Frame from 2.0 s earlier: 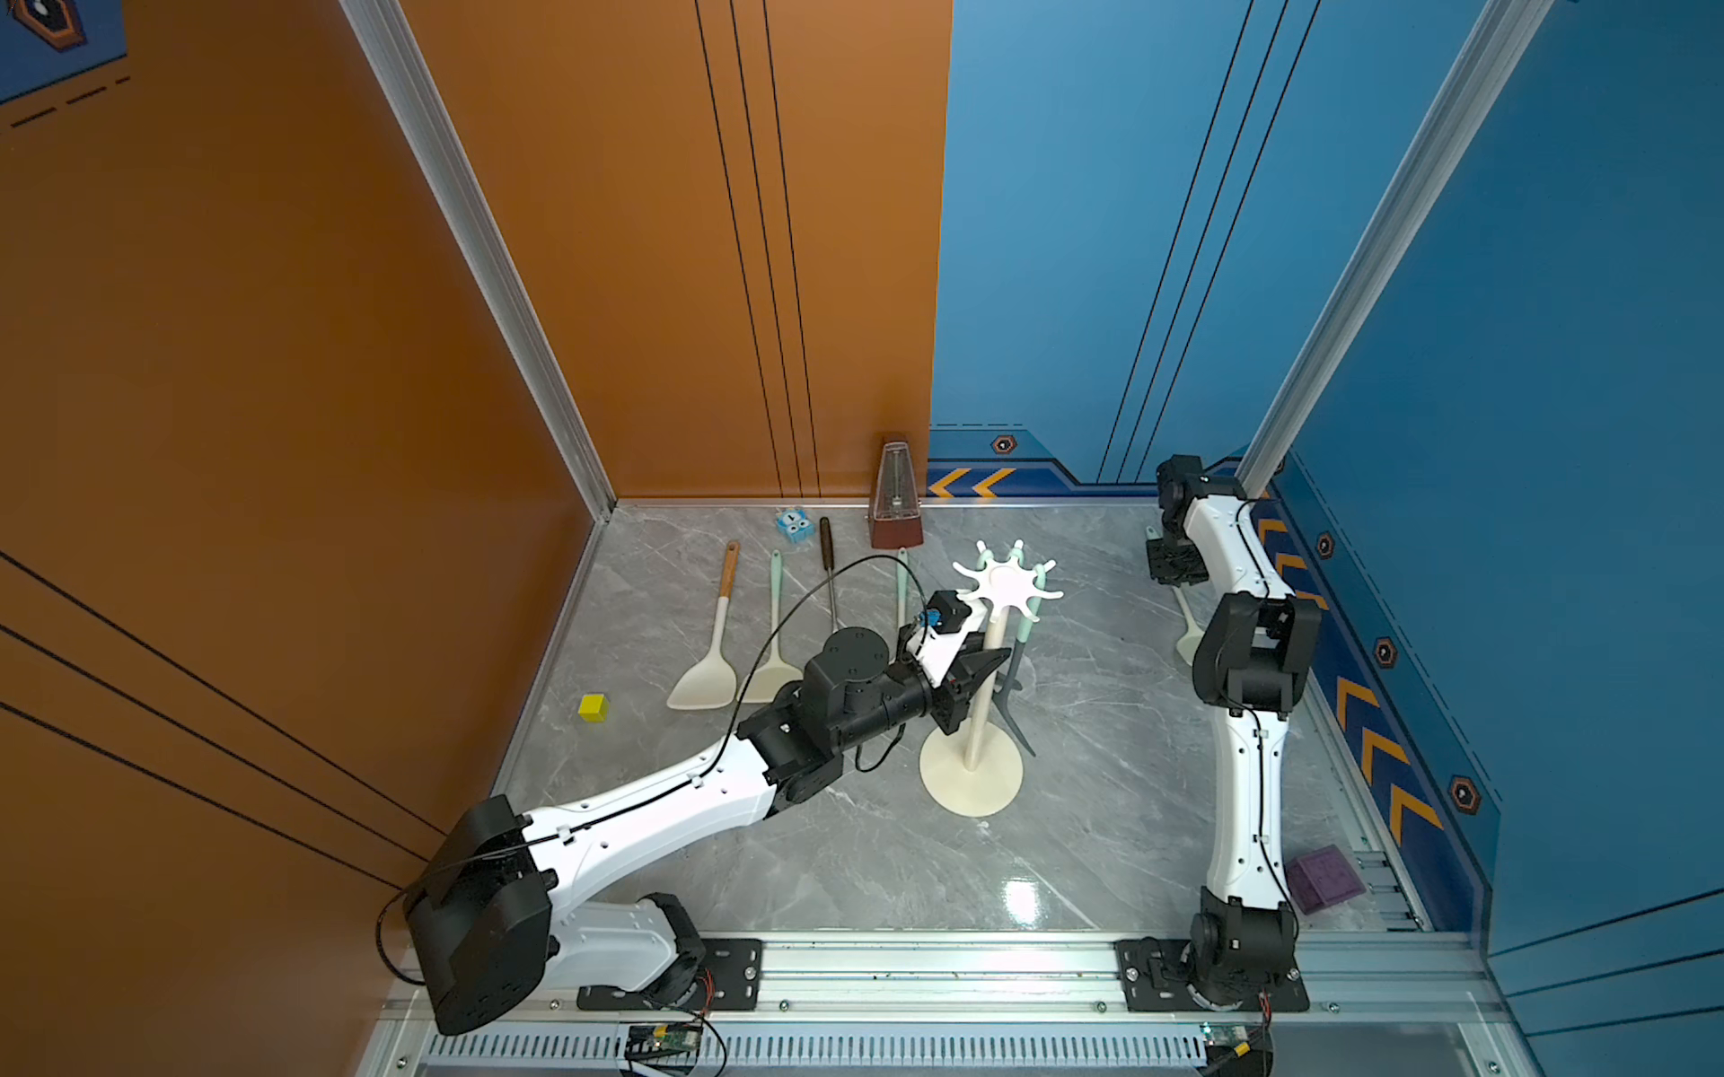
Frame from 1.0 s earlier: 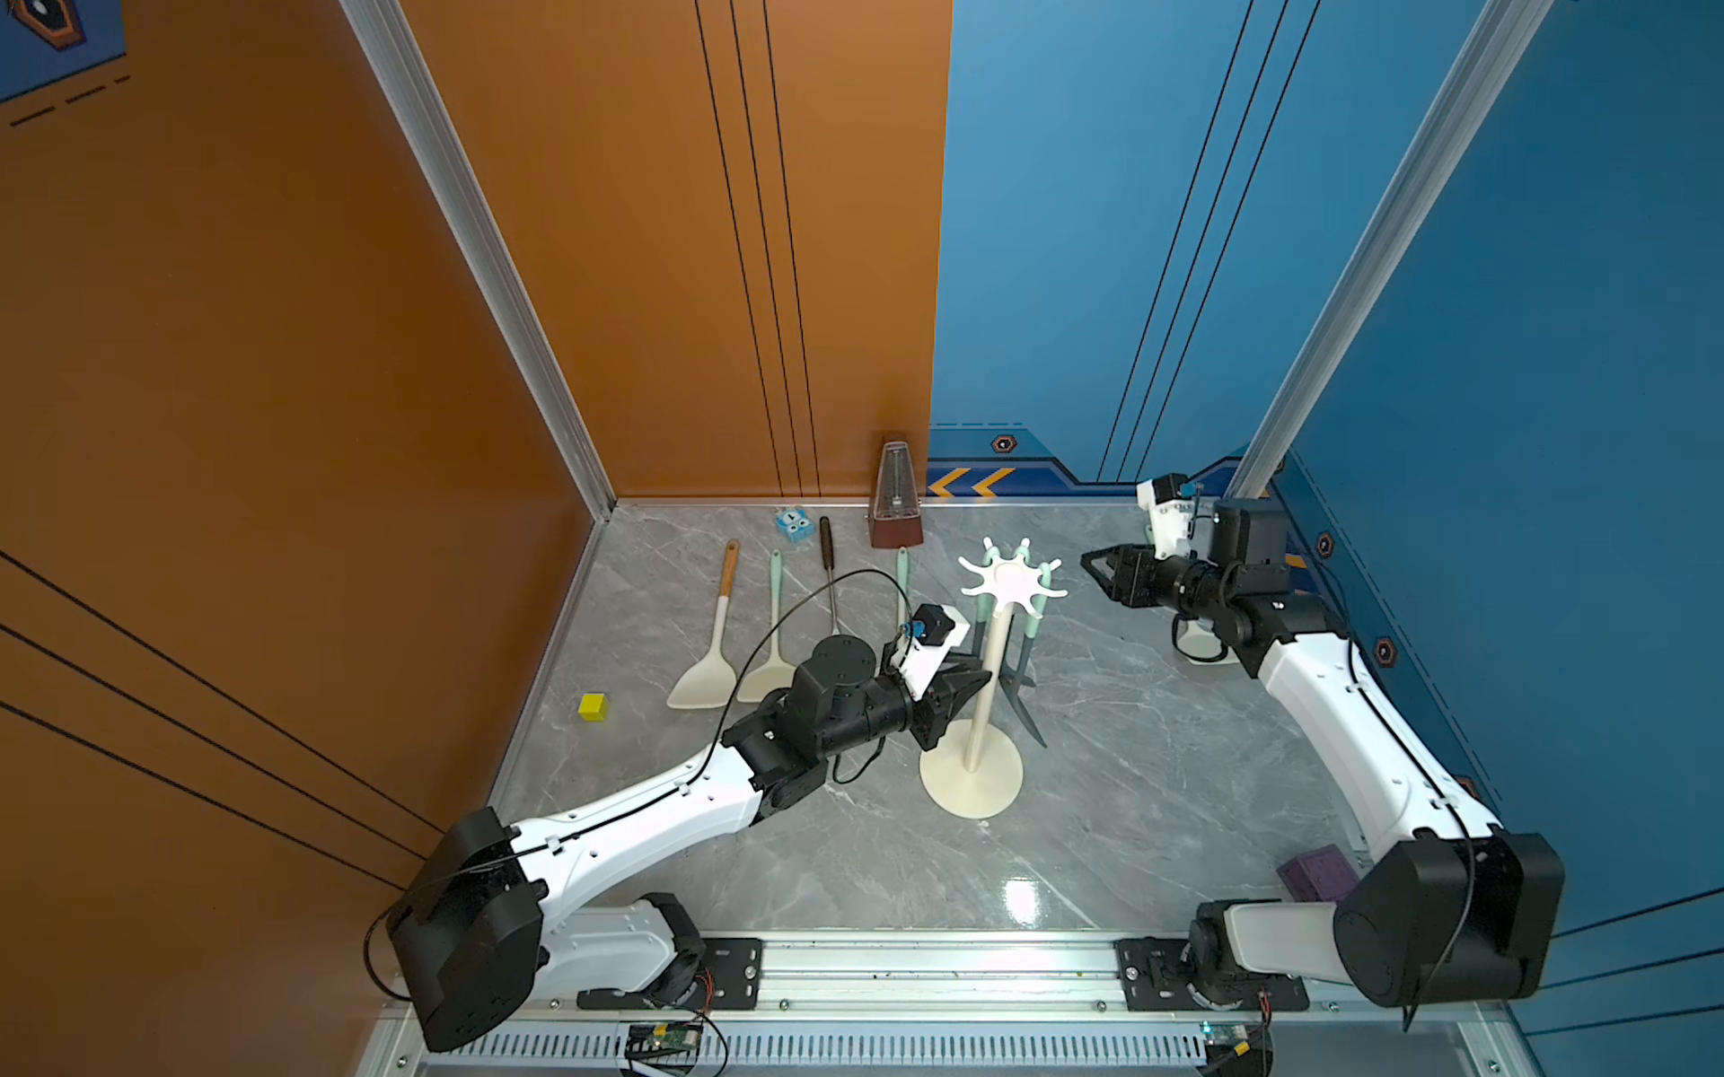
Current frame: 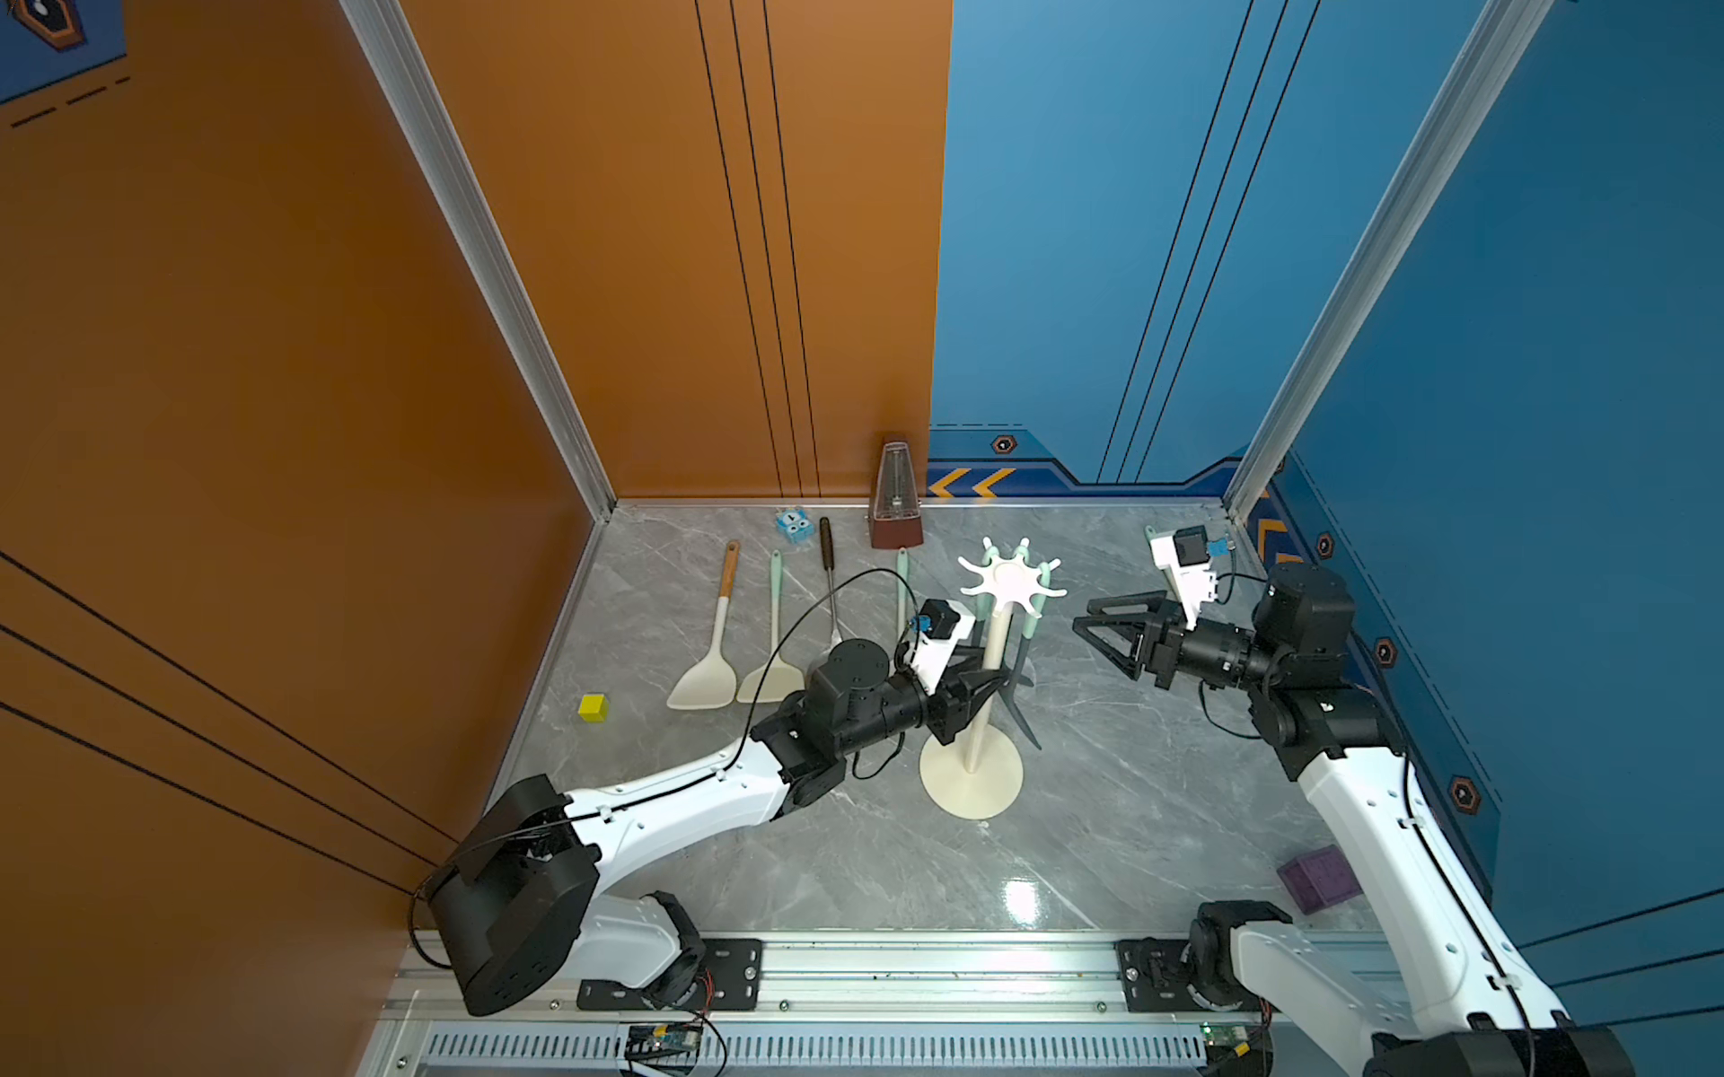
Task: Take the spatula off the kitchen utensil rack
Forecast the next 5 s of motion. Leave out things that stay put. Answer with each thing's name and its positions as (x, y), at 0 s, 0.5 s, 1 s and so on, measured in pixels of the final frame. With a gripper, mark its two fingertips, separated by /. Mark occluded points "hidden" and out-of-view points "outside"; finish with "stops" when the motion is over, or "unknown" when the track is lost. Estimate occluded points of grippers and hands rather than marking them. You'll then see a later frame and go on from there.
cream utensil rack: (989, 689) (986, 687) (987, 687) (990, 687) (997, 691) (1006, 695) (1016, 700) stops
wide grey spatula with mint handle: (1018, 676) (1012, 677) (1012, 672) (1021, 671) (1031, 673) (1057, 661) (1092, 642) (1131, 611) (1135, 583) stops
grey square-headed spatula with mint handle: (975, 660) (970, 654) (973, 654) (977, 655) (986, 656) (995, 663) (1005, 671) stops
robot's left gripper: (986, 652)/(1006, 672) (992, 654)/(1003, 666) (995, 655)/(1006, 668) (1002, 658)/(1012, 670) (1009, 664)/(1018, 676) (1020, 673)/(1029, 685) (1025, 676)/(1034, 689) stops
robot's right gripper: (1075, 623)/(1088, 606) (1047, 632)/(1056, 609) (1033, 621)/(1045, 599) (1031, 614)/(1042, 593) (1029, 614)/(1035, 604) (1062, 600)/(1067, 595) (1096, 585)/(1103, 583) (1134, 543)/(1143, 542) (1129, 515)/(1138, 515) (1124, 503)/(1133, 502) (1123, 528)/(1130, 527)

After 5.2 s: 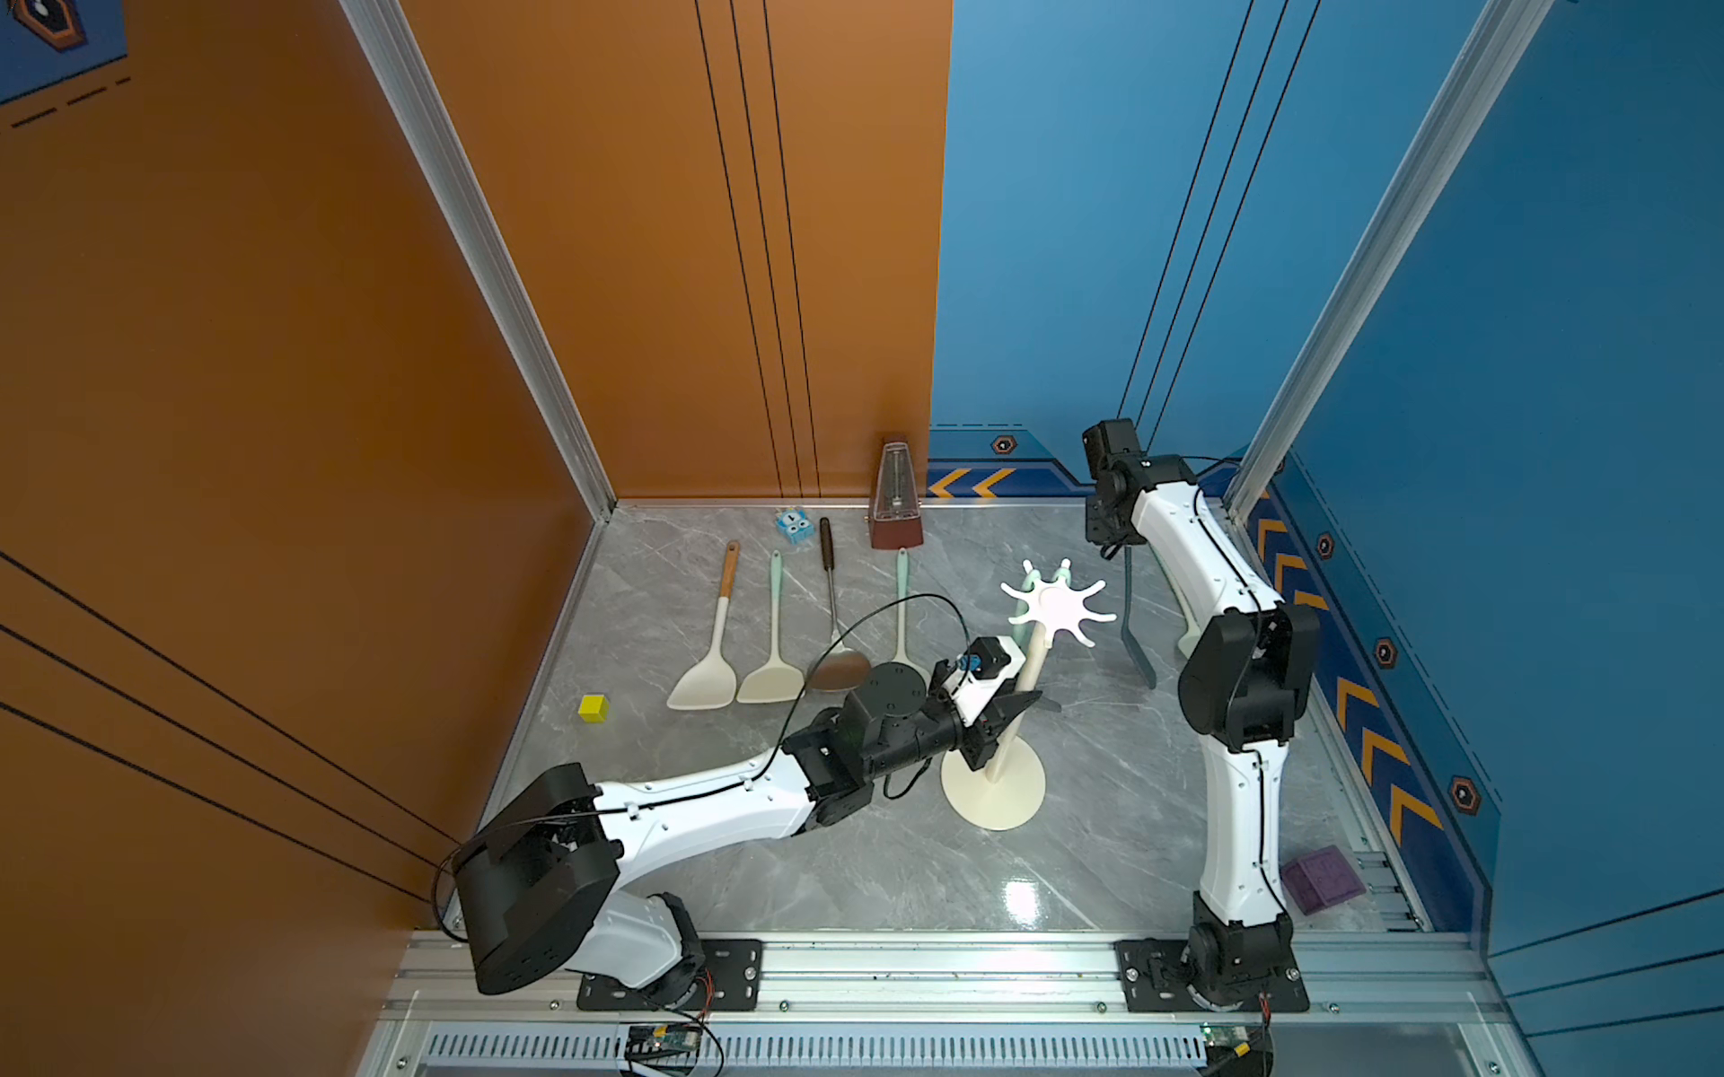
wide grey spatula with mint handle: (1129, 587) (1123, 592) (1123, 603) (1112, 609) stops
robot's right gripper: (1125, 529)/(1133, 529) (1118, 540)/(1125, 540) (1117, 564)/(1124, 564) (1106, 573)/(1112, 573) (1092, 574)/(1103, 576) (1095, 575)/(1102, 576) (1118, 580)/(1125, 581) (1094, 566)/(1105, 567) (1084, 559)/(1102, 562) (1066, 558)/(1086, 558) (1059, 609)/(1077, 594)

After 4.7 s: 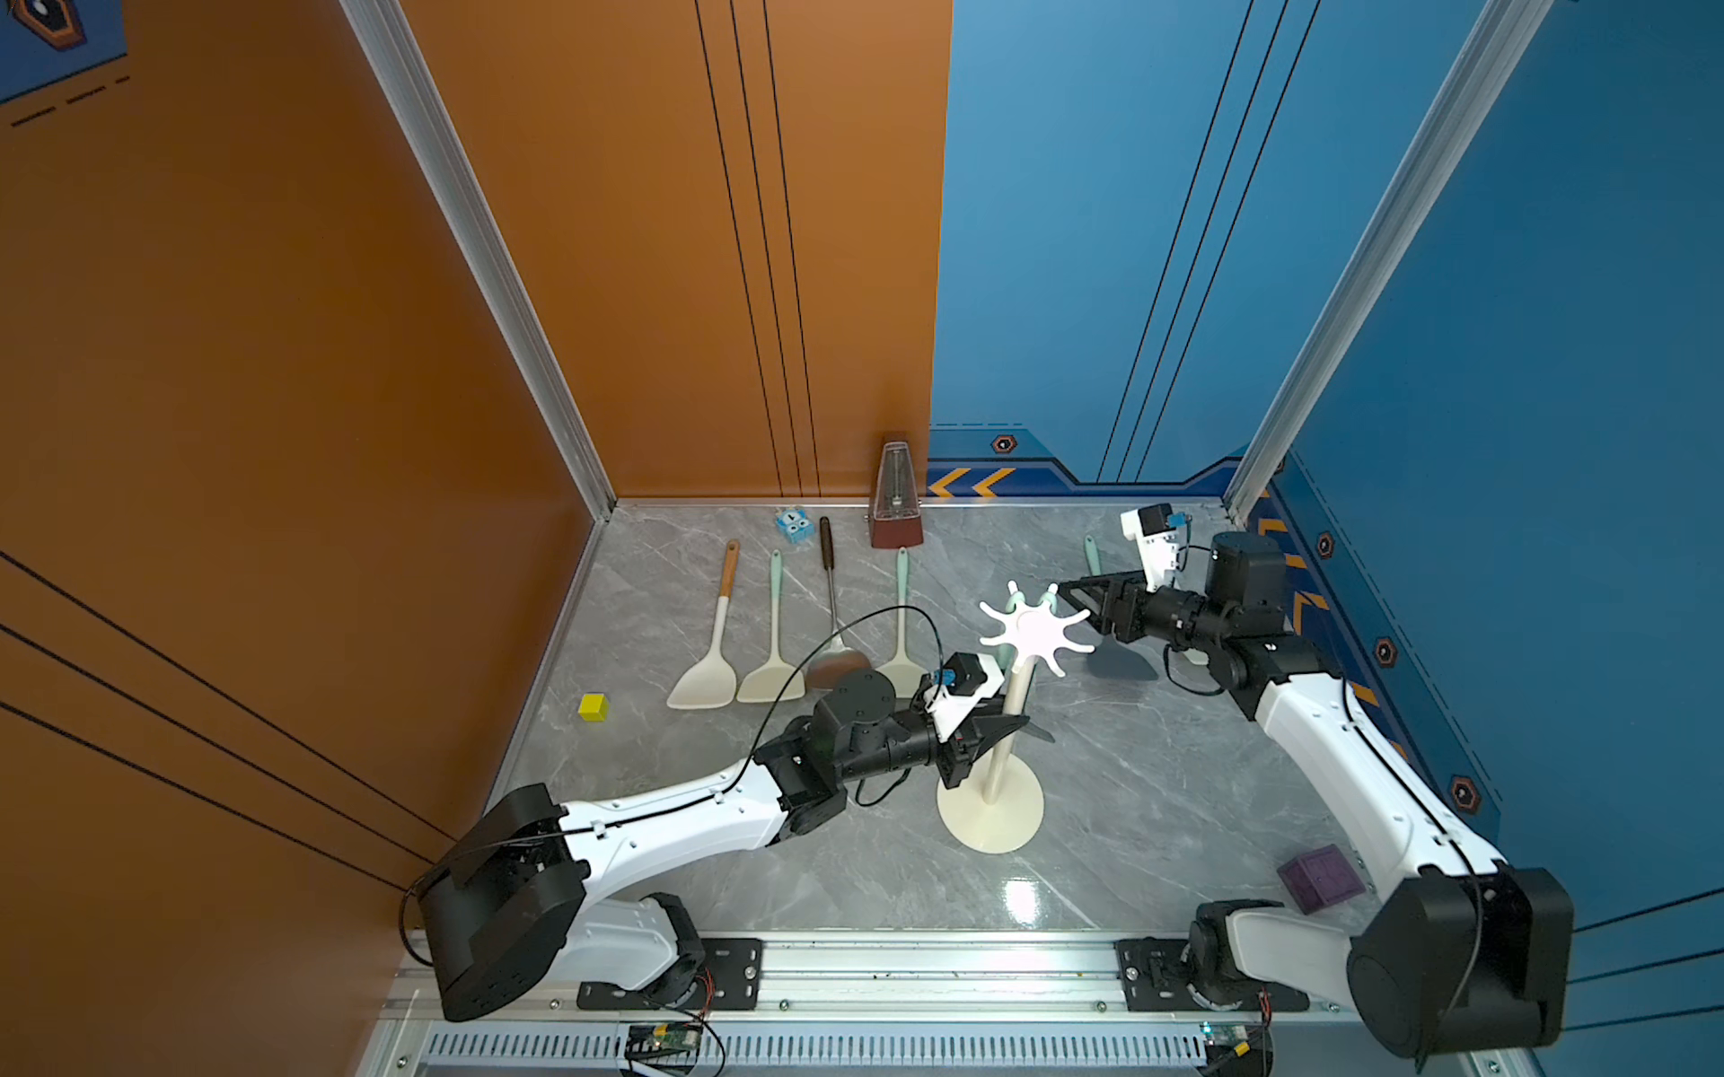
grey spatula with mint handle: (1026, 695) (1030, 697) (1035, 694) (1040, 689) (1040, 689) (1040, 684) (1049, 660) (1062, 632) (1073, 595) (1075, 561) (1082, 541)
robot's right gripper: (1060, 588)/(1079, 583) (1059, 622)/(1075, 603) (1063, 646)/(1077, 624) (1048, 669)/(1062, 645) (1040, 666)/(1054, 646) (1031, 657)/(1041, 643) (1037, 648)/(1042, 642) (1053, 624)/(1057, 620) (1068, 576)/(1074, 574) (1072, 536)/(1078, 535) (1078, 522)/(1084, 522)

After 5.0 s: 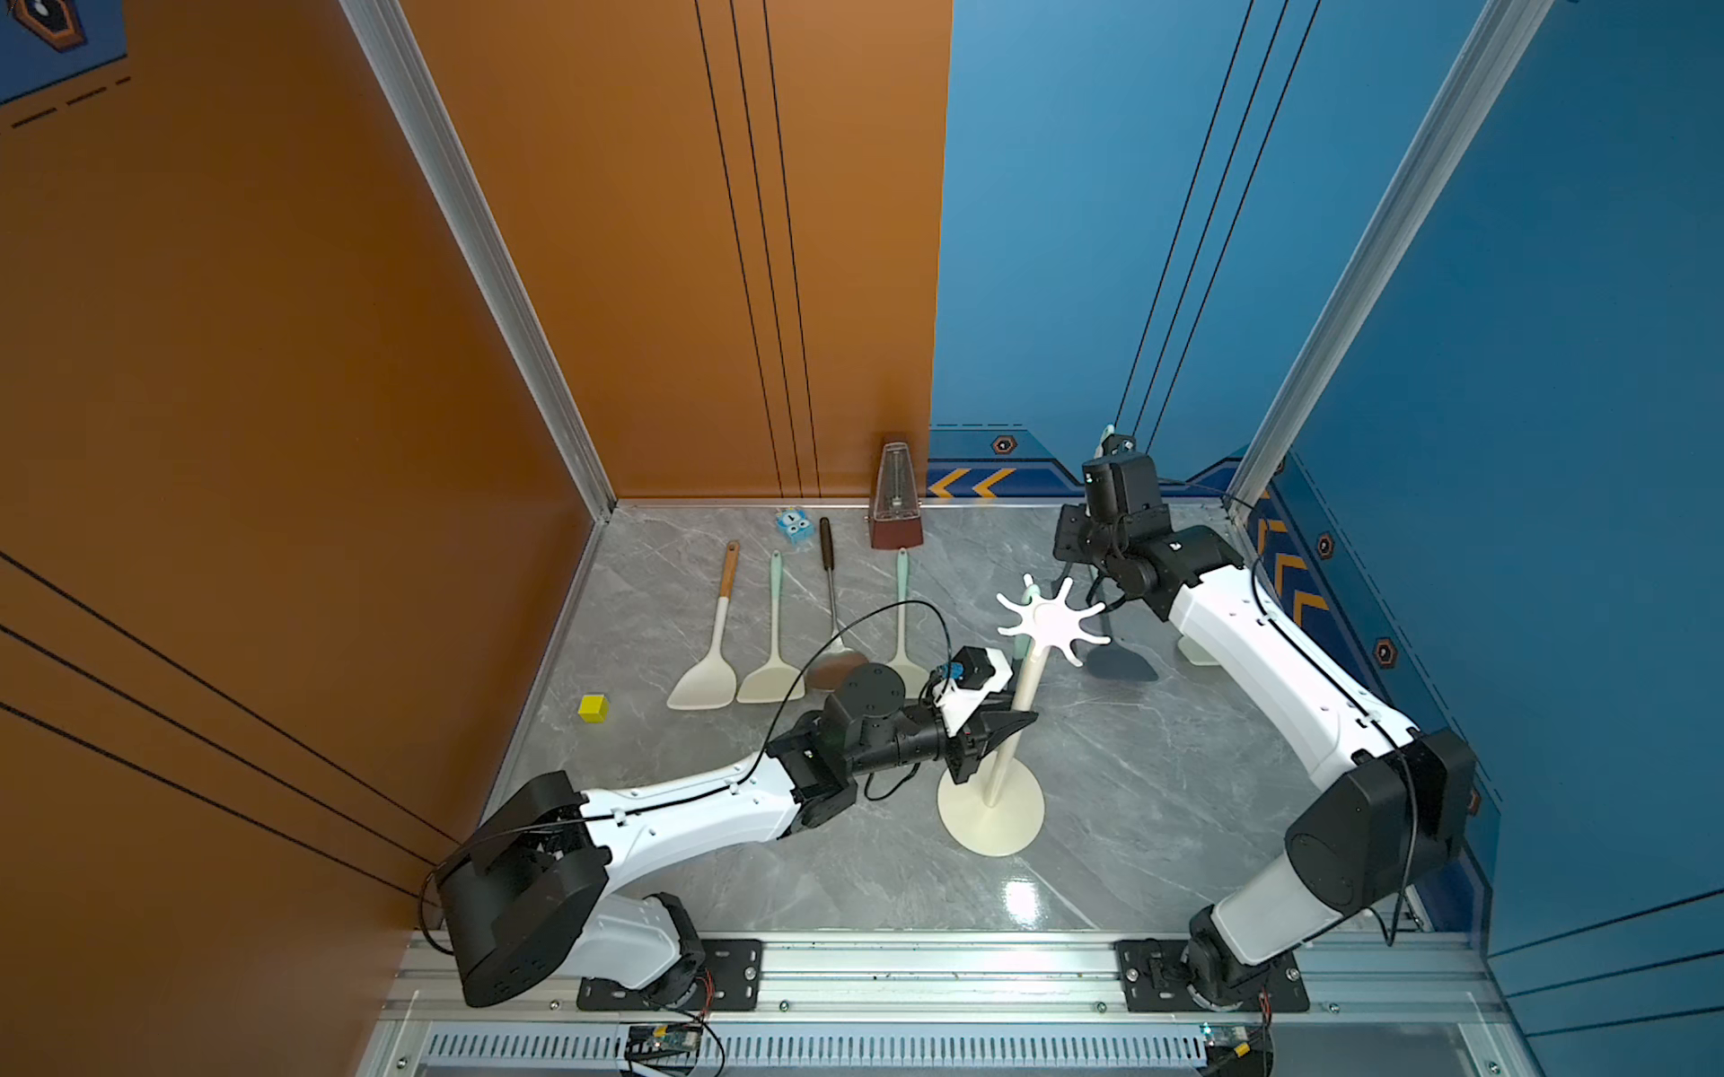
grey spatula with mint handle: (1083, 541) (1066, 543) (1051, 554) (1048, 557) (1044, 557) (1033, 573) (1025, 589) (1032, 600) (1038, 608) (1043, 614) (1048, 619)
robot's right gripper: (1078, 522)/(1085, 522) (1068, 519)/(1074, 521) (1066, 526)/(1071, 528) (1071, 530)/(1076, 532) (1069, 529)/(1073, 531) (1057, 554)/(1062, 555) (1042, 587)/(1046, 588) (1042, 587)/(1046, 588) (1025, 586)/(1035, 589) (1025, 585)/(1030, 587) (1039, 588)/(1044, 588)

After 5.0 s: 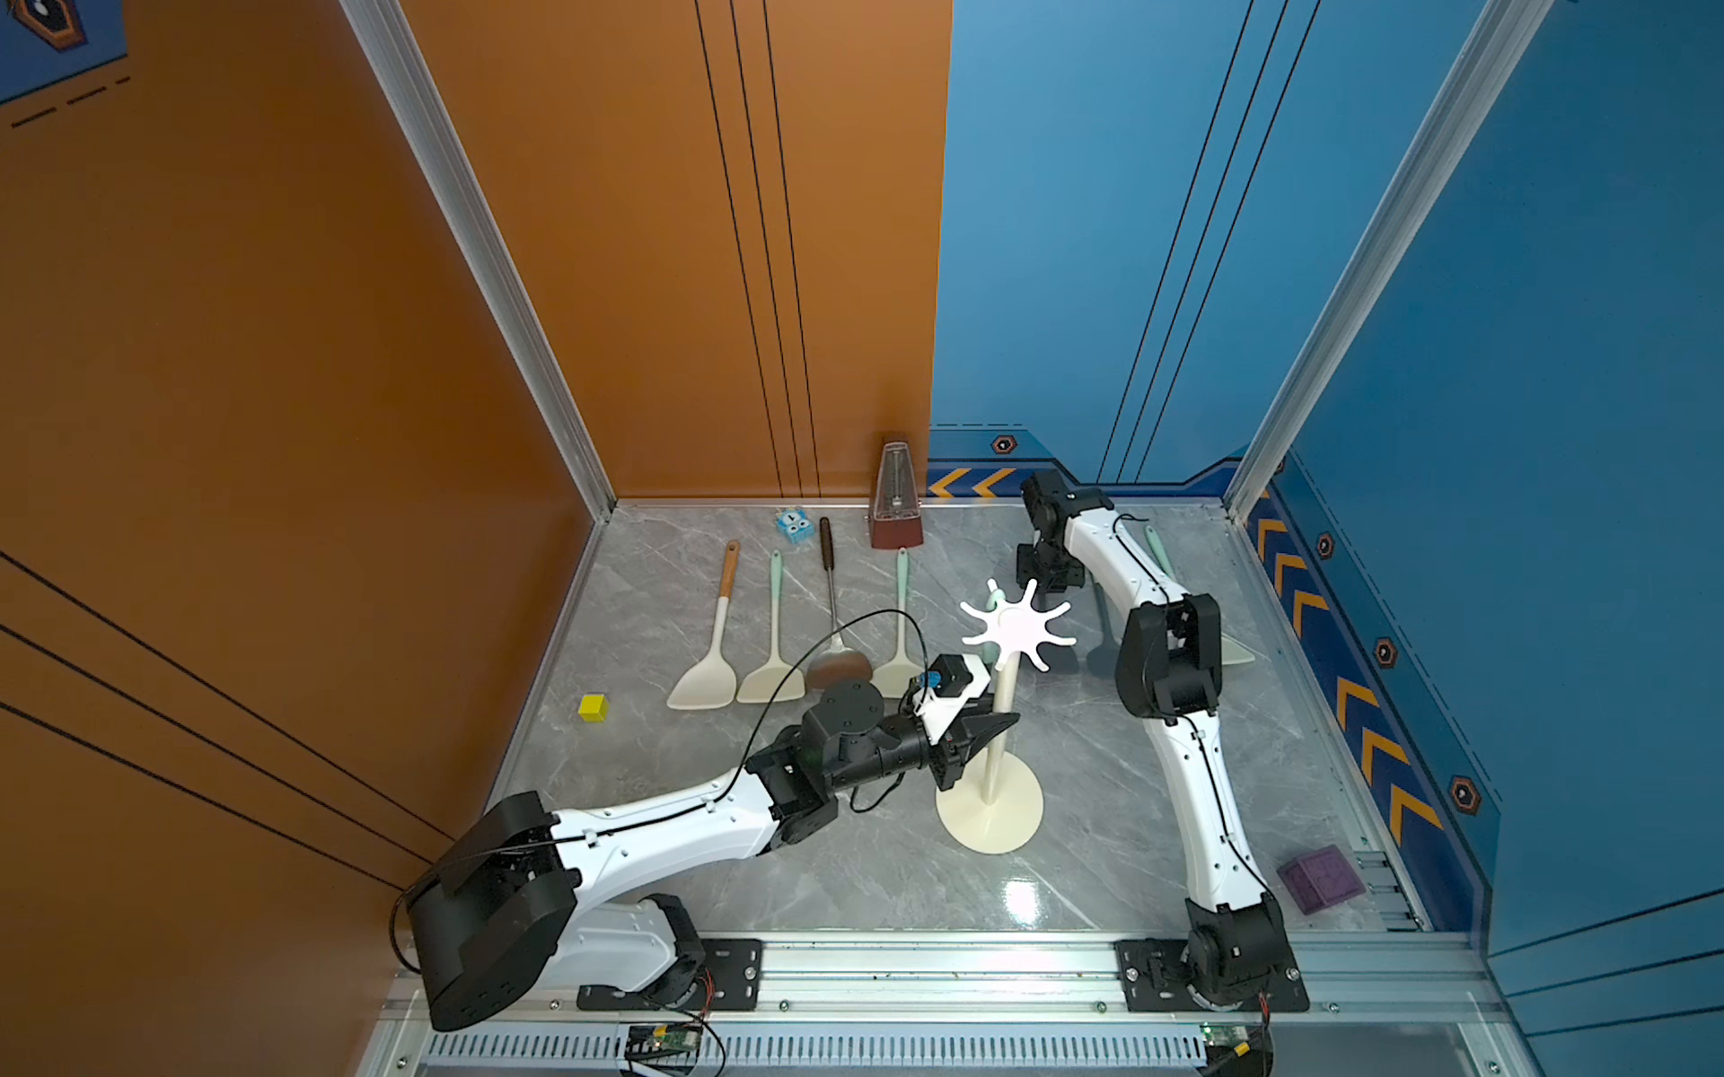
grey square-headed spatula with mint handle: (983, 692) (983, 692) (983, 692) (993, 690) (997, 689) (997, 689) (997, 689) (997, 689) (995, 676) (992, 658) (989, 650)
robot's left gripper: (1007, 703)/(1015, 717) (1007, 703)/(1015, 717) (1006, 702)/(1015, 718) (964, 728)/(988, 767) (930, 691)/(958, 727) (957, 663)/(981, 700) (981, 646)/(1002, 684) (996, 638)/(1015, 672) (1004, 627)/(1021, 654) (1011, 618)/(1021, 634) (1012, 617)/(1020, 629)
robot's right gripper: (1039, 588)/(1045, 589) (1040, 589)/(1049, 589) (1035, 564)/(1059, 566) (1056, 568)/(1089, 574) (1075, 618)/(1113, 613) (1056, 640)/(1080, 628) (1068, 664)/(1087, 645) (1039, 680)/(1054, 656) (1017, 675)/(1031, 655) stops

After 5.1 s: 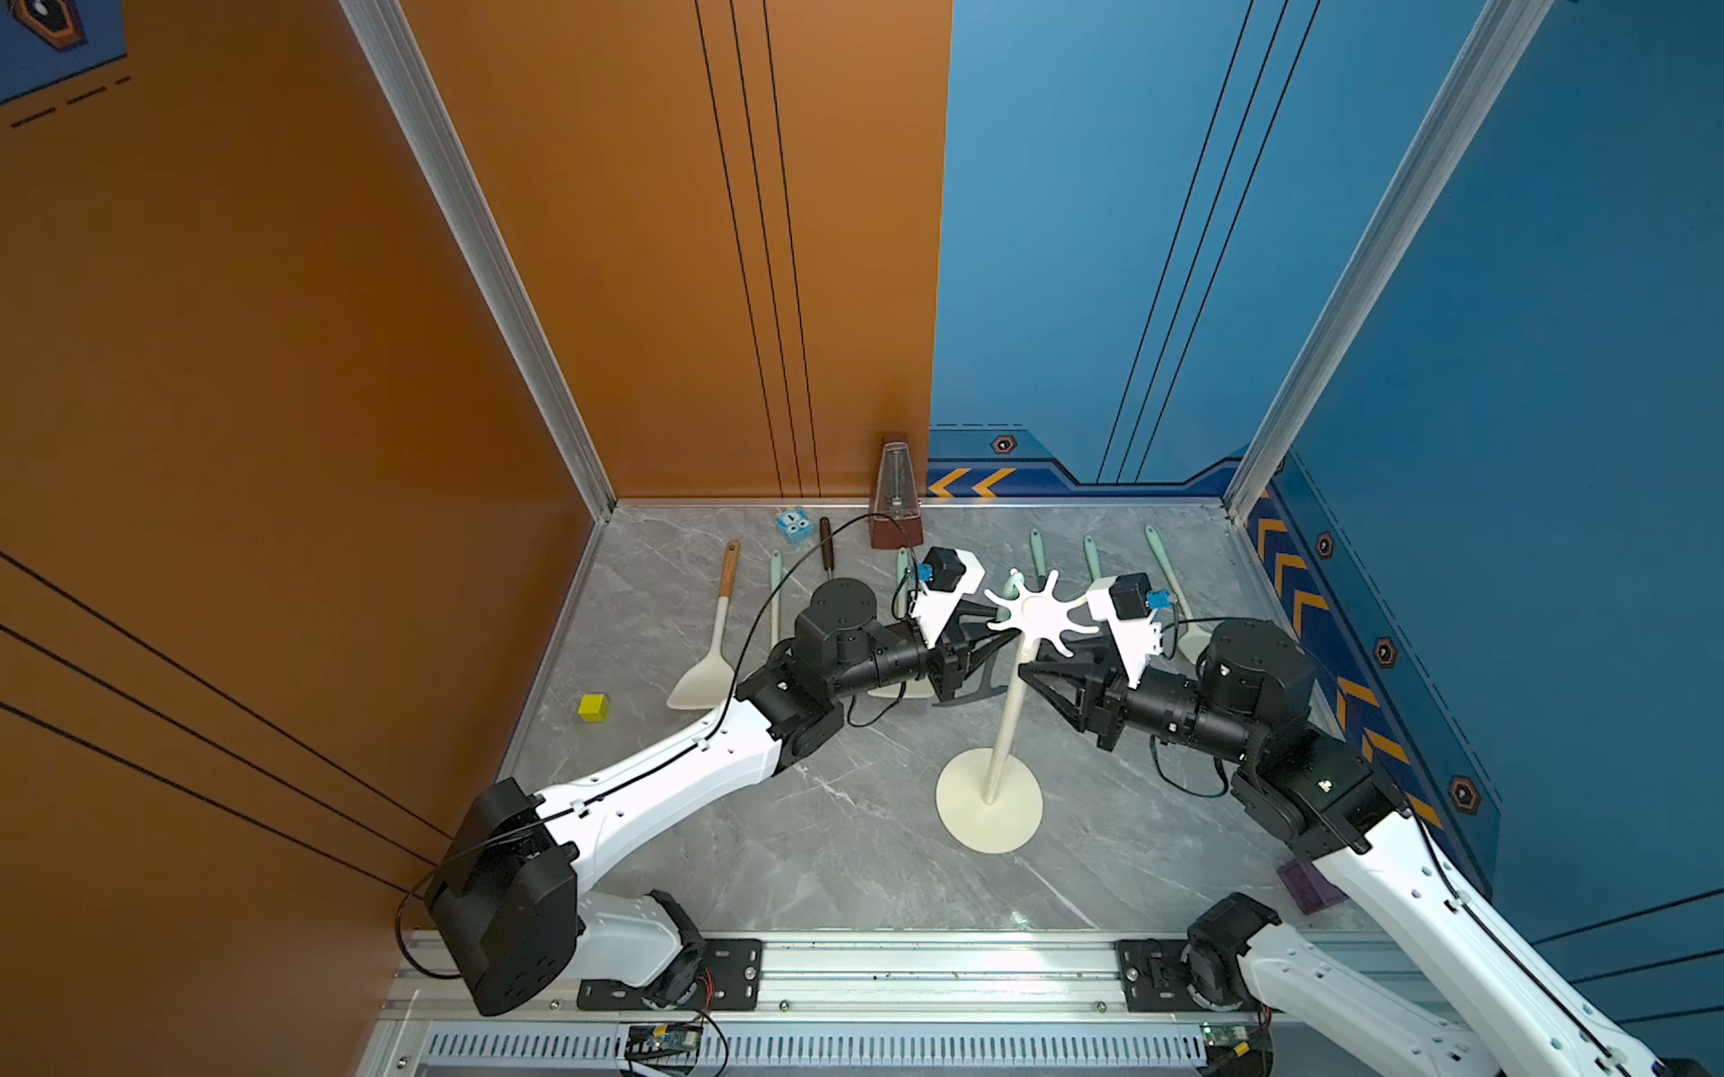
grey square-headed spatula with mint handle: (989, 649) (964, 687) (995, 813) (992, 832) (996, 835) (998, 834) (985, 827) (954, 815) (944, 841) stops
robot's left gripper: (1010, 615)/(1019, 627) (989, 578)/(996, 587) (951, 592)/(960, 601) (880, 635)/(912, 659) (866, 636)/(905, 664) (862, 636)/(902, 663) (859, 635)/(900, 663) (856, 637)/(897, 664) (851, 634)/(893, 660) (834, 634)/(877, 657) (786, 628)/(834, 640)
robot's right gripper: (1021, 668)/(1033, 652) (1024, 669)/(1037, 651) (1055, 685)/(1078, 666) (1076, 771)/(1099, 764) (1014, 829)/(1051, 814) (992, 850)/(1022, 837) (987, 860)/(1000, 852) (972, 850)/(974, 848) (990, 767)/(990, 767) (950, 845)/(966, 824) (917, 863)/(935, 841)

